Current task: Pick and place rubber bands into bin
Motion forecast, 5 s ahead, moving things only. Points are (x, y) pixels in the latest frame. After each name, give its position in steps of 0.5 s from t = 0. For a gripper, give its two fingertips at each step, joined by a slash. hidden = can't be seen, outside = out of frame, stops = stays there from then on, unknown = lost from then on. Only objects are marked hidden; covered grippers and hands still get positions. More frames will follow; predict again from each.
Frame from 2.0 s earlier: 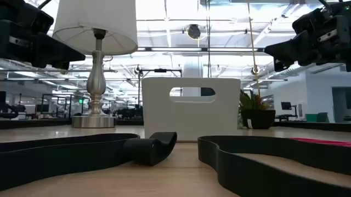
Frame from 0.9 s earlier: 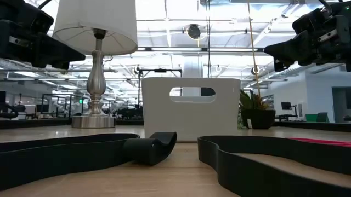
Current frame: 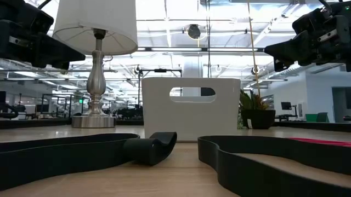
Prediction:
robot's left gripper: (85, 58)/(83, 57) (85, 58)/(83, 57) (85, 58)/(83, 57) (85, 58)/(83, 57) (86, 55)/(83, 54) (86, 47)/(84, 44) (86, 46)/(84, 44) (86, 47)/(84, 44) (86, 51)/(84, 49) stops
robot's right gripper: (269, 59)/(269, 59) (269, 59)/(269, 59) (269, 59)/(269, 59) (269, 59)/(269, 59) (269, 58)/(269, 58) (264, 52)/(264, 52) (281, 44)/(275, 50) outside/(340, 63) outside outside outside

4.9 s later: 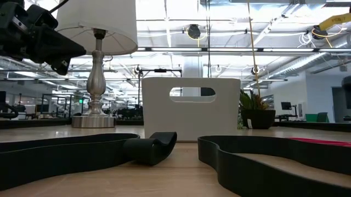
black rubber band: hidden hidden hidden hidden (212, 41) (204, 63) (197, 85) (192, 99) hidden hidden hidden
robot's left gripper: (86, 52)/(84, 50) (85, 56)/(83, 53) (85, 59)/(82, 57) (85, 59)/(82, 57) (85, 60)/(82, 57) (85, 59)/(82, 57) (86, 60)/(84, 58) (86, 60)/(84, 58) (84, 68)/(82, 66) (84, 78)/(83, 76) (76, 49)/(72, 45)
robot's right gripper: outside outside outside (247, 6)/(247, 6) (204, 18)/(204, 18) (194, 37)/(194, 37) (192, 79)/(192, 79) (191, 89)/(190, 88) (217, 18)/(212, 20) (263, 29)/(263, 29) (271, 35)/(271, 35)

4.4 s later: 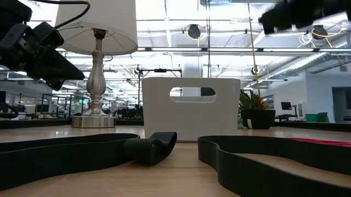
wide black rubber band: (63, 158) (63, 158) (63, 158) (63, 158) (63, 158) (63, 158) (63, 158) (64, 157) (54, 130) (35, 35) (61, 59)
robot's left gripper: (85, 78)/(83, 76) (78, 58)/(74, 55) outside outside (111, 87)/(106, 80) (114, 102)/(113, 95) (115, 133)/(113, 140) (108, 157)/(104, 166) (107, 86)/(107, 86) outside (89, 21)/(89, 21)
robot's right gripper: (262, 22)/(262, 22) (272, 37)/(272, 37) (273, 45)/(273, 45) stops

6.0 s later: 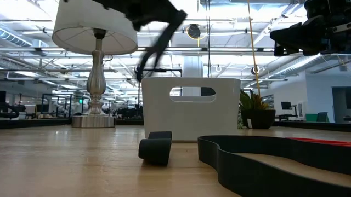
wide black rubber band: (161, 47) (189, 74) (193, 93) (194, 103) (195, 114) stops
robot's left gripper: (185, 19)/(185, 19) (201, 50)/(201, 50) (195, 78)/(195, 78) (194, 77)/(198, 76) (173, 16)/(172, 15) (118, 18)/(118, 18) (109, 44)/(108, 44) (117, 46)/(117, 46) stops
robot's right gripper: (272, 34)/(272, 34) (272, 33)/(272, 33) (272, 33)/(272, 33) (272, 33)/(272, 33) (272, 32)/(272, 32) (272, 34)/(272, 34) (280, 53)/(279, 53) (299, 44)/(281, 48) outside outside outside

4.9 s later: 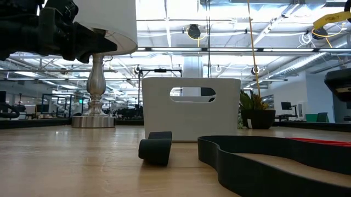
thin red rubber band: hidden hidden hidden hidden hidden hidden (233, 31) (213, 58) (189, 85) (186, 92) hidden
robot's right gripper: outside outside outside outside outside outside outside (197, 21)/(197, 21) (196, 64)/(196, 64) (195, 68)/(193, 70) (225, 17)/(223, 19)

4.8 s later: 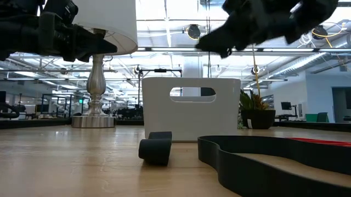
curled black rubber band: (156, 148) (156, 148) (156, 148) (156, 148) (156, 148) (156, 148) (156, 148) (156, 148) (156, 148) (158, 149) (165, 137)
robot's left gripper: (117, 48)/(117, 47) (117, 51)/(116, 50) (117, 51)/(116, 50) (118, 54)/(117, 53) (128, 45)/(128, 44) outside (169, 40)/(168, 36) (161, 80)/(124, 85) (170, 125)/(124, 168) (178, 133)/(154, 161) (166, 141)/(164, 143)
robot's right gripper: (203, 40)/(199, 45) (256, 9)/(255, 9) (282, 33)/(282, 33) (284, 46)/(284, 46) (305, 25)/(305, 25) (303, 27)/(303, 27) stops

